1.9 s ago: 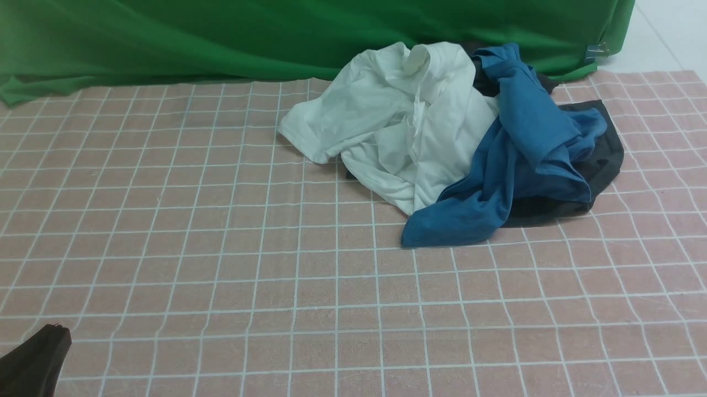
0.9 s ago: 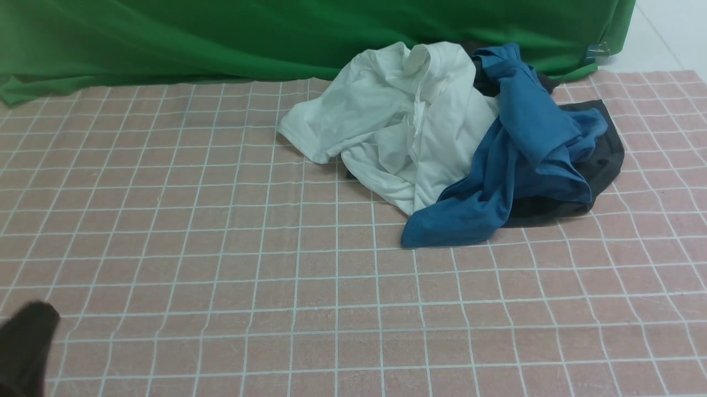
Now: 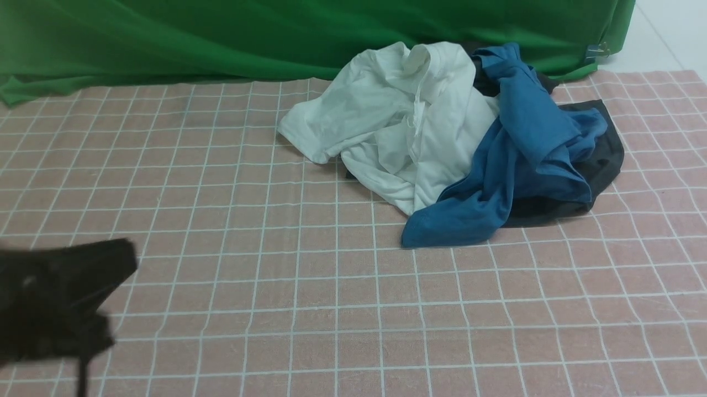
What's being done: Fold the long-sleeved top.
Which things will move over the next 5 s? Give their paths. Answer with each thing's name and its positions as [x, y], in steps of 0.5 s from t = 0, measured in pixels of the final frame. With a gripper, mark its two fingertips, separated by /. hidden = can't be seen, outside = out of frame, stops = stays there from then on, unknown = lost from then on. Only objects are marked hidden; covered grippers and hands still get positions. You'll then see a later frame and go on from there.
white shirt: [398, 121] [398, 121] [398, 121] [398, 121] [398, 121] [398, 121] [402, 123] [417, 86] [262, 37] [72, 94] [24, 205]
blue shirt: [513, 158] [513, 158] [513, 158] [513, 158] [513, 158] [513, 158] [513, 159] [502, 159] stops
robot's left gripper: [121, 258]/[123, 259] [215, 229]/[216, 229] [360, 303]/[361, 304] [398, 224]/[399, 226] [469, 205]/[471, 207] [435, 114]/[468, 141] [441, 140]/[468, 159] [441, 94]/[447, 100] outside outside outside

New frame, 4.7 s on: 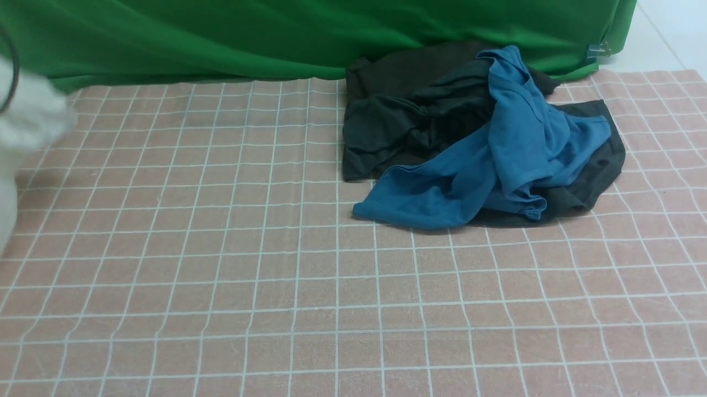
white shirt: [18, 143] [27, 226] [27, 226] [27, 226] hidden hidden [27, 226] stops
blue shirt: [497, 156] [497, 156] [497, 156] [497, 158] [479, 95] hidden hidden [49, 176] stops
dark teal garment: [486, 147] [486, 147] [486, 147] [486, 147] [480, 142] [357, 171] [197, 214] [197, 214] [197, 214] [197, 214] [183, 179]
robot's left gripper: outside outside/[26, 107] [403, 128]/[432, 152] [487, 112]/[527, 138] [489, 115]/[493, 119] outside outside outside/[5, 131] outside/[68, 66] [220, 167]/[258, 198] [232, 175]/[251, 190]

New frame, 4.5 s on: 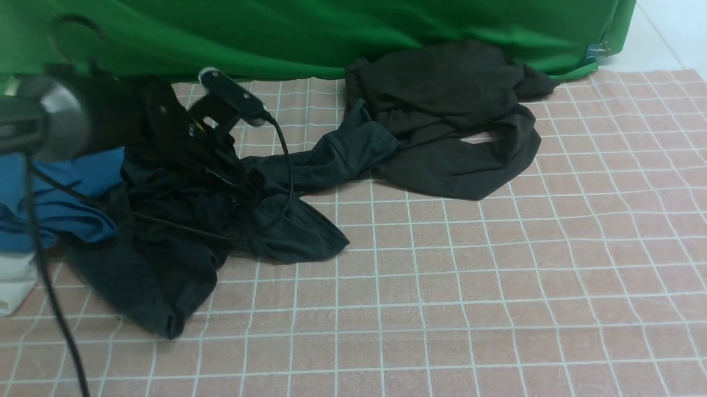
dark teal garment: [197, 214] [183, 179] [169, 145] [126, 160] [86, 182] stops
black long-sleeved top: [444, 117] [444, 117] [444, 117] [444, 117] [444, 117] [444, 117] [444, 117] [444, 117] [443, 116] [439, 101] [433, 134]
robot's left gripper: [220, 167]/[258, 198] [232, 175]/[251, 190] [128, 9]/[135, 15] outside outside/[6, 129] [226, 12]/[227, 13] [265, 221]/[267, 222] [160, 285]/[162, 287] [172, 289]/[173, 291] [171, 293]/[173, 295] [135, 248]/[137, 250]
robot's right gripper: outside outside outside outside [670, 249]/[693, 239] [572, 215]/[594, 209] [458, 178]/[478, 169] [409, 162]/[444, 145] [411, 180]/[438, 165] [424, 159]/[429, 156] outside

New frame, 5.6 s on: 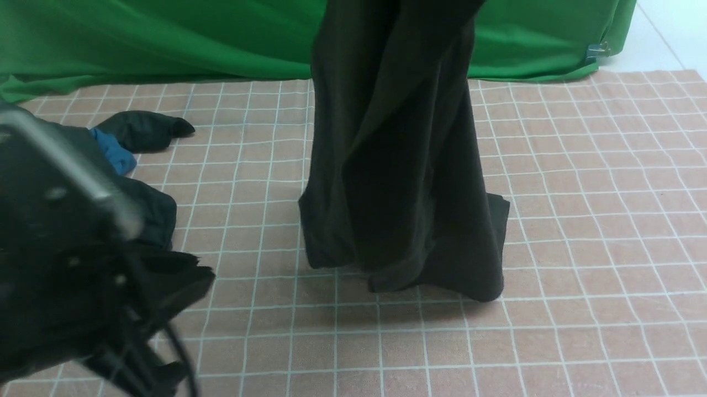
black long-sleeved top: [400, 154] [496, 247] [507, 262] [513, 272] [517, 259] [456, 189] [320, 110] [366, 152] [505, 242] [514, 251] [514, 256]
robot's left gripper: [186, 271]/[198, 282] [241, 260]/[277, 302] [294, 282]/[313, 325] [313, 269]/[322, 313] [321, 296]/[326, 315] [245, 92]/[248, 95] outside [458, 220]/[461, 224] outside [591, 372]/outside [316, 243]/[317, 245]
robot's right gripper: outside [628, 76]/[636, 70] outside outside [698, 170]/outside outside outside outside outside outside [531, 308]/[565, 284]

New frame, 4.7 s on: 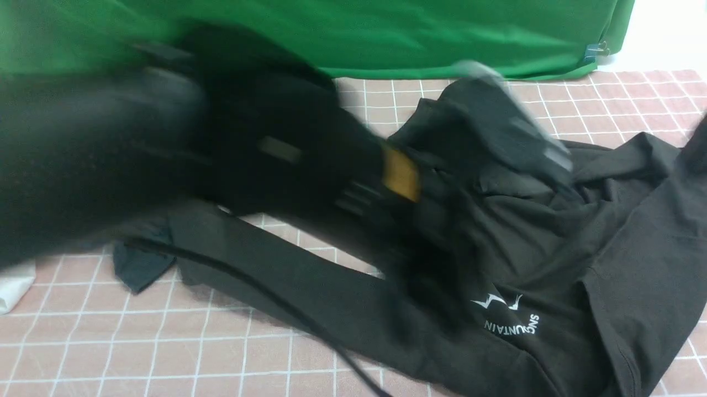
black long-sleeved top: [514, 256] [514, 256] [514, 256] [514, 256] [510, 260] [519, 276] [519, 276] [519, 276] [519, 275] [449, 253] [374, 253]
robot's left gripper: [468, 260]/[488, 294] [233, 275]/[234, 276] [211, 306]/[212, 308] [212, 303]/[214, 305] [203, 297]/[204, 298] [226, 265]/[227, 267] [333, 221]/[336, 224] [392, 172]/[431, 196] [422, 186]/[426, 188] [327, 27]/[329, 29] outside
robot's right gripper: [692, 157]/outside [432, 338]/[465, 301] [430, 340]/[453, 312] [437, 333]/[442, 327] outside outside outside outside outside outside [682, 264]/[685, 261]

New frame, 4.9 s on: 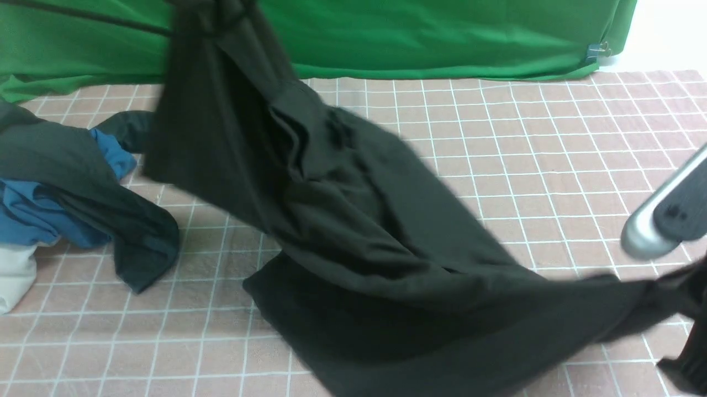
black long-sleeved top: [370, 248] [386, 266] [402, 283] [403, 286] [403, 287] [403, 287] [403, 287] [392, 264] [378, 233] [363, 201] [368, 210]
robot's left gripper: outside outside [249, 58]/[254, 62] [198, 76]/[244, 98] [163, 234]/[171, 259] [172, 192]/[178, 225] [178, 234]/[176, 257] [177, 237]/[176, 248] [112, 154]/[114, 159] outside outside
robot's right gripper: [666, 297]/[669, 295] outside [702, 224]/[706, 222] [673, 239]/[676, 237] [658, 248]/[661, 246] [641, 249]/[644, 247] [641, 248]/[643, 247] [640, 248]/[643, 247] [642, 243]/[645, 241] [688, 84]/[691, 82] [693, 127]/[697, 125]

